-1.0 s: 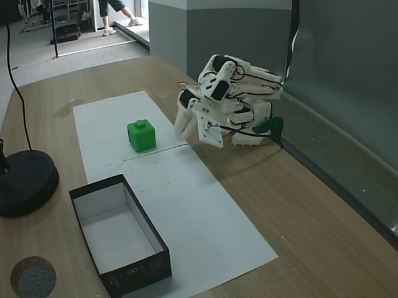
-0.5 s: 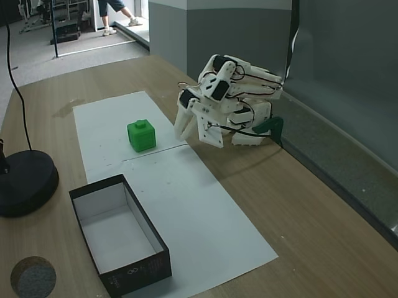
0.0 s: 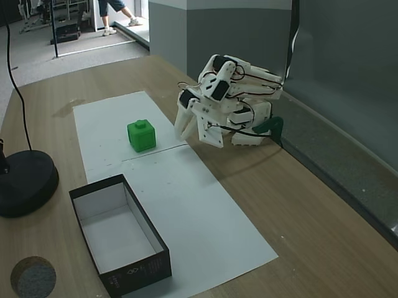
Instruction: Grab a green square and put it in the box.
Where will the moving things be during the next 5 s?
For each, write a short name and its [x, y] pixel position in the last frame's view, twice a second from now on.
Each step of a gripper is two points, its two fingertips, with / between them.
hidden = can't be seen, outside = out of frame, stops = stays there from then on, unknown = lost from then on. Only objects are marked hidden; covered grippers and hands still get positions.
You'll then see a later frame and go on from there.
green cube block: [142, 136] [142, 136] [142, 136] [142, 136] [137, 133] [124, 124] [116, 88] [117, 178] [116, 227] [114, 244] [114, 244]
gripper: [180, 141]/[180, 141] [153, 122]/[153, 122] [141, 79]/[130, 57] [160, 114]/[135, 117] [156, 133]/[130, 142] [142, 134]/[128, 138] [128, 98]/[115, 90] [130, 183]/[117, 185] [126, 194]/[101, 200] [131, 148]/[129, 148] [173, 14]/[173, 14]

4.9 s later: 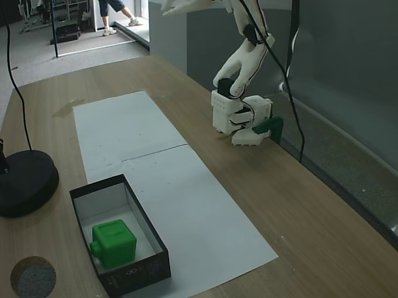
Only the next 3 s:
gripper: [161, 16]/[161, 16] [170, 48]/[170, 48] [150, 99]/[150, 99] [160, 133]/[160, 133] [179, 139]/[179, 139] [183, 143]/[183, 143] [183, 143]/[183, 143]

